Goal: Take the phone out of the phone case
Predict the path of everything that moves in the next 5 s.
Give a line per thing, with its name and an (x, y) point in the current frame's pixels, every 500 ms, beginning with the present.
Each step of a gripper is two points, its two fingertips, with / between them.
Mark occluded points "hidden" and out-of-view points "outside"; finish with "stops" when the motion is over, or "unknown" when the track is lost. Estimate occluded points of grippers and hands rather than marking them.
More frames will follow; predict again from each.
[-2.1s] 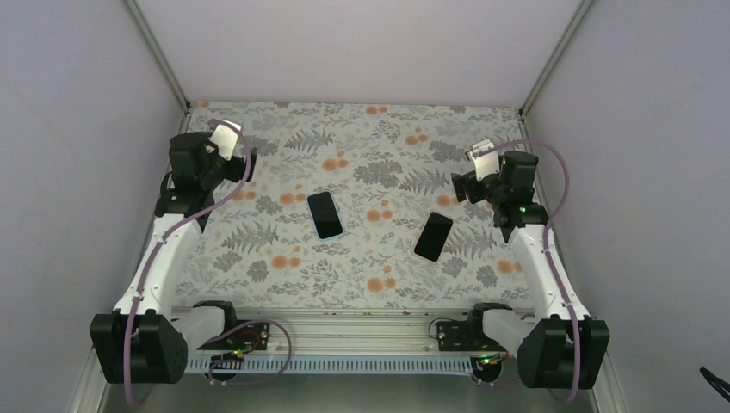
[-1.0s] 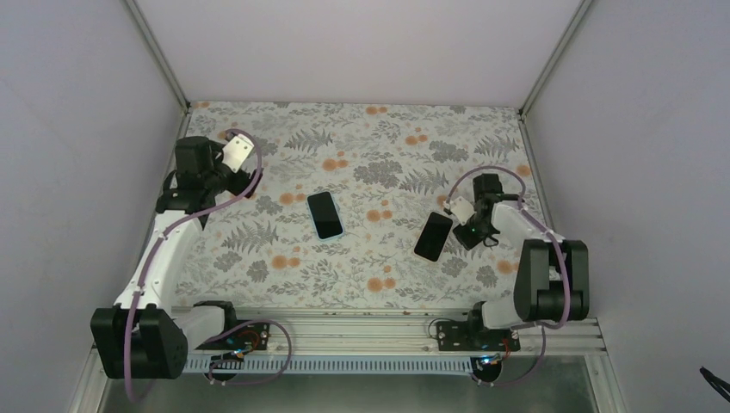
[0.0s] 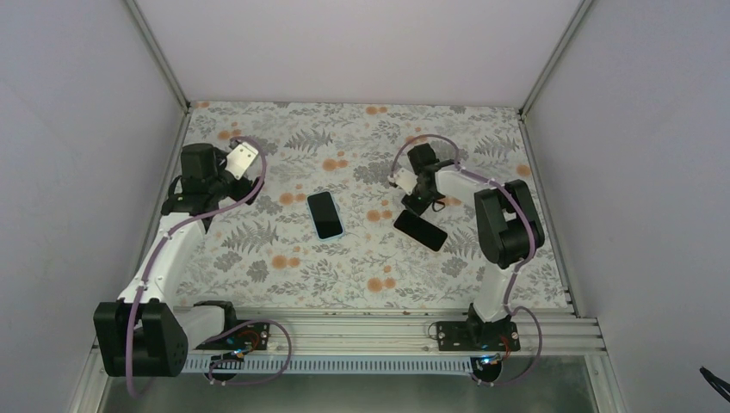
black phone: (420, 230) (420, 230) (420, 230) (420, 230) (418, 228) (413, 221) (389, 203) (360, 188) (341, 184) (332, 183) (329, 184)
beige phone case: (420, 230) (420, 230) (420, 230) (420, 230) (418, 228) (413, 221) (389, 203) (360, 188) (341, 184) (332, 183) (329, 184)
robot's left gripper: (231, 156)/(262, 178) (230, 163)/(262, 185) (236, 165)/(266, 188) (241, 167)/(270, 189) (243, 167)/(271, 189) (272, 158)/(291, 181) (309, 164)/(316, 176) (314, 165)/(320, 174) (317, 171)/(321, 177) (319, 176)/(320, 177) (322, 183)/(322, 184)
robot's right gripper: (410, 208)/(415, 203) (419, 212)/(438, 186) (417, 245)/(432, 220) (416, 247)/(430, 222) (414, 243)/(425, 222) (413, 238)/(424, 218) (381, 206)/(391, 181) (347, 197)/(355, 171) (330, 192)/(337, 165) (329, 191)/(335, 164) (339, 210)/(343, 173)

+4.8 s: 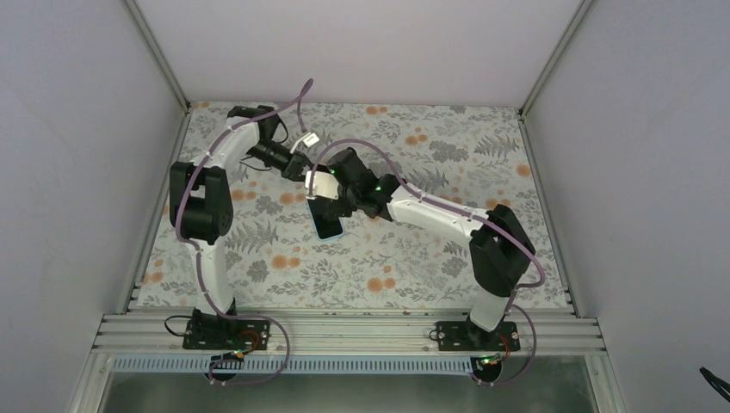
black phone: (331, 184) (327, 186) (332, 193) (334, 194) (335, 193) (335, 189) (334, 191) (341, 206) (341, 204) stops
beige phone case: (331, 184) (327, 186) (332, 193) (334, 194) (335, 193) (335, 189) (334, 191) (341, 206) (341, 204) stops
robot's left gripper: (322, 179)/(323, 180) (313, 183)/(314, 185) (318, 190)/(319, 193) (321, 190)/(321, 193) (323, 190)/(323, 192) (324, 187)/(324, 190) (324, 187)/(324, 190) (327, 203)/(327, 206) (330, 199)/(330, 202) stops
robot's right gripper: (330, 203)/(335, 167) (370, 202)/(379, 165) (374, 205)/(385, 174) (370, 198)/(381, 168) (369, 193)/(382, 164) (369, 187)/(383, 160) (370, 183)/(384, 156) (385, 168)/(402, 141) (385, 205)/(397, 174) stops

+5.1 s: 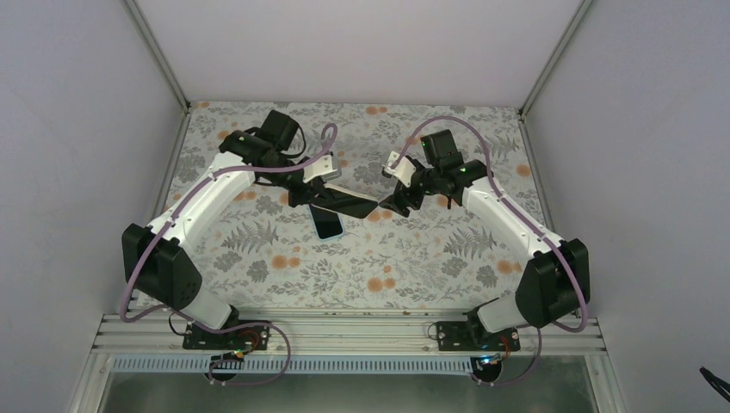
robot's right gripper: (380, 205)/(391, 175) (379, 206)/(389, 177) (381, 201)/(392, 173) (380, 193)/(391, 164) (385, 203)/(395, 173) (385, 205)/(394, 176) (383, 205)/(392, 176) (381, 201)/(391, 172) (379, 191)/(389, 162) (371, 189)/(377, 160) (365, 202)/(360, 173)

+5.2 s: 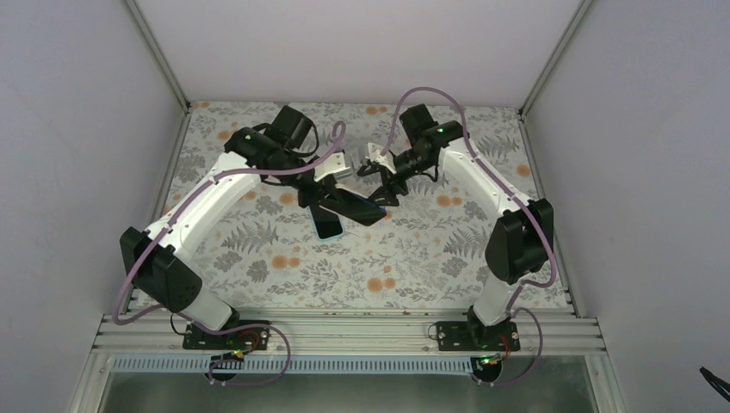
black phone: (352, 205) (343, 211) (351, 199) (358, 192) (367, 156) (380, 108) (389, 81) stops
beige phone case: (352, 205) (343, 211) (351, 199) (358, 192) (367, 156) (380, 108) (389, 81) stops
robot's left gripper: (343, 195)/(343, 198) (334, 201)/(334, 204) (335, 194)/(336, 198) (347, 143)/(355, 175) (333, 91)/(352, 133) (356, 107)/(374, 147) (371, 96)/(391, 133) (375, 83)/(398, 119) (381, 83)/(403, 118) (378, 83)/(401, 118) (371, 82)/(397, 114)
robot's right gripper: (362, 208)/(357, 179) (352, 215)/(348, 203) (353, 207)/(353, 205) (363, 195)/(362, 193) (375, 170)/(375, 169) (387, 105)/(388, 104) (394, 94)/(396, 93) stops

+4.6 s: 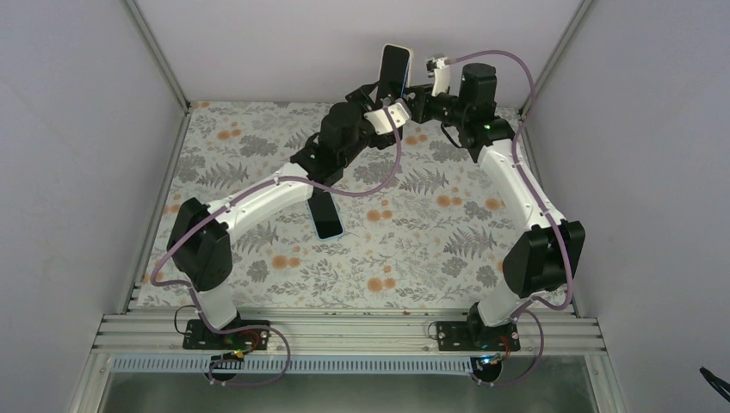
black phone: (394, 78) (391, 77) (390, 76) (389, 76) (392, 75) (392, 75) (389, 77) (347, 105) (300, 141) (273, 188) (274, 210)
beige phone case: (394, 78) (391, 77) (390, 76) (389, 76) (392, 75) (392, 75) (390, 77) (398, 122) (414, 171) (416, 198) (420, 200)
robot's left gripper: (378, 83)/(401, 117) (371, 82)/(396, 114) (371, 85)/(394, 108) (370, 91)/(388, 100) (385, 93)/(392, 96) (389, 93)/(392, 94) (390, 97)/(391, 98) (367, 112)/(369, 113) (295, 152)/(295, 153) (276, 199)/(276, 200) (281, 213)/(280, 228)
robot's right gripper: (397, 92)/(398, 92) (395, 92)/(396, 91) (393, 90)/(395, 89) (390, 89)/(391, 88) (393, 90)/(394, 90) (392, 89)/(393, 88) (393, 92)/(394, 92) (421, 125)/(423, 125) (422, 193)/(423, 193) (423, 204)/(425, 204) (429, 209)/(442, 203)

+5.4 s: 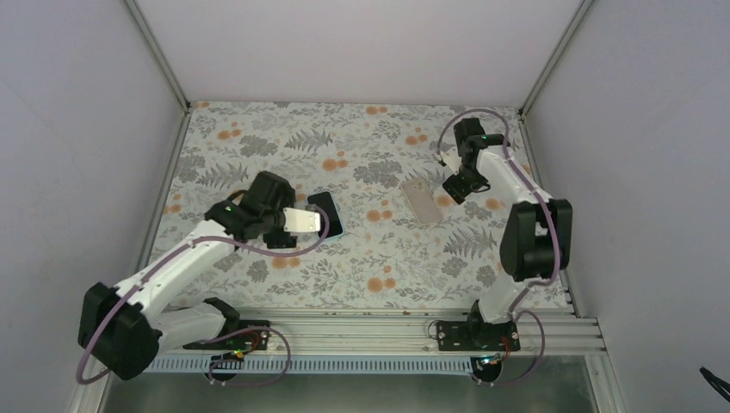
phone in light blue case: (325, 214) (325, 214) (325, 214) (327, 214) (335, 226) (343, 238) (343, 238) (343, 238) (342, 238) (340, 234) (341, 216)
robot's left gripper: (294, 202)/(295, 236) (259, 135)/(283, 169) (226, 116)/(261, 143) (211, 133)/(247, 156) (201, 139)/(238, 161) (203, 142)/(240, 164) (200, 146)/(239, 166) (199, 151)/(238, 171) (201, 152)/(240, 172) (224, 161)/(257, 185) (276, 174)/(290, 197)
robot's right gripper: (455, 199)/(477, 181) (376, 219)/(387, 192) (310, 232)/(316, 201) (301, 205)/(309, 177) (336, 206)/(345, 179) (359, 218)/(371, 190) (352, 248)/(362, 218) (349, 258)/(358, 229) (351, 260)/(357, 230) (348, 256)/(351, 235) (351, 238)/(357, 213)

